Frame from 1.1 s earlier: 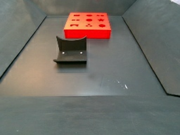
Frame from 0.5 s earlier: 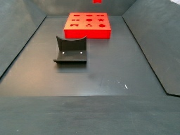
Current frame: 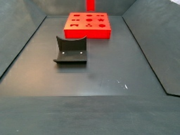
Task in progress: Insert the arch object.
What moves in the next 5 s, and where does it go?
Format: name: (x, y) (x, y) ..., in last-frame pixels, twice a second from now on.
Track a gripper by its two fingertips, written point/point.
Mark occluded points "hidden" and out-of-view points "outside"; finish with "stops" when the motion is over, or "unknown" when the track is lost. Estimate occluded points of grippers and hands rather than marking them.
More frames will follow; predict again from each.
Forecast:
red arch peg: (90, 5) (84, 7) (78, 9) (72, 10) (70, 12) (72, 12) stops

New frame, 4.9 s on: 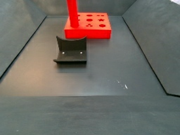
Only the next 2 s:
red arch peg: (73, 13) (73, 13) (73, 13) (74, 13) (75, 17)
robot gripper: outside outside outside (68, 2)/(79, 2) (69, 10)/(80, 9)

